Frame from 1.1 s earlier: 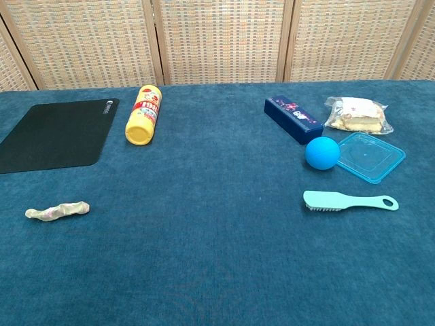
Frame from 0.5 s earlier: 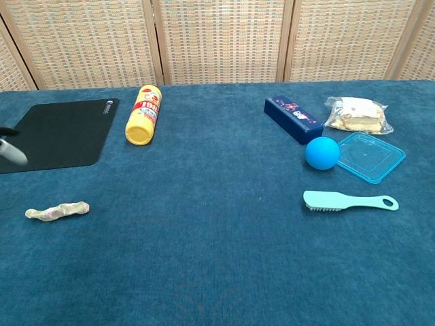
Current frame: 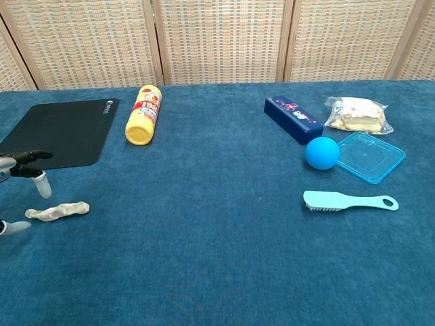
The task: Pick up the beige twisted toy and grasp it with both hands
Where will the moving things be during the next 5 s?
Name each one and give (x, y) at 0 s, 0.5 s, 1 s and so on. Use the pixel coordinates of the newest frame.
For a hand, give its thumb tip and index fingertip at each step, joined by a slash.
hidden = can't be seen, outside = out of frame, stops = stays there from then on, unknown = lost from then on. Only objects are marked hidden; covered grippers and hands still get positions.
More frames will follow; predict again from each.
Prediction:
beige twisted toy: (58, 211) (58, 211) (58, 211) (57, 212) (57, 209) (63, 196) (117, 163) (201, 121) (264, 107) (286, 113) (290, 117)
left robot hand: (31, 225)/(47, 197) (34, 225)/(45, 207) (37, 221)/(47, 208) (41, 221)/(46, 212) (41, 217)/(44, 209) (47, 205)/(48, 197) (104, 178)/(103, 169) (193, 146)/(188, 134) (256, 135)/(250, 122) (277, 141)/(270, 128) (280, 145)/(273, 132)
right robot hand: outside outside outside outside outside outside outside outside (422, 89)/(390, 32) (366, 106)/(324, 54) (335, 115)/(299, 71)

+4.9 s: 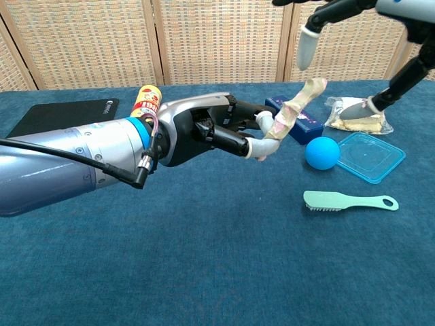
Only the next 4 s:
beige twisted toy: (289, 115) (295, 122) (294, 123) (290, 122) (287, 120) (290, 119) (291, 114) (300, 98) (323, 82)
left robot hand: (279, 143)/(272, 131) (283, 150)/(275, 137) (283, 152)/(275, 139) (284, 153)/(275, 140) (284, 152)/(275, 139) (283, 153)/(273, 140) (278, 152)/(269, 140) (247, 146)/(241, 137) (203, 138)/(198, 131)
right robot hand: (341, 116)/(302, 69) (318, 114)/(290, 78) (314, 116)/(290, 88) (306, 110)/(290, 95) (301, 104)/(289, 102) (304, 102)/(294, 101) (309, 96)/(298, 95) (327, 80)/(317, 79) (350, 64)/(341, 62)

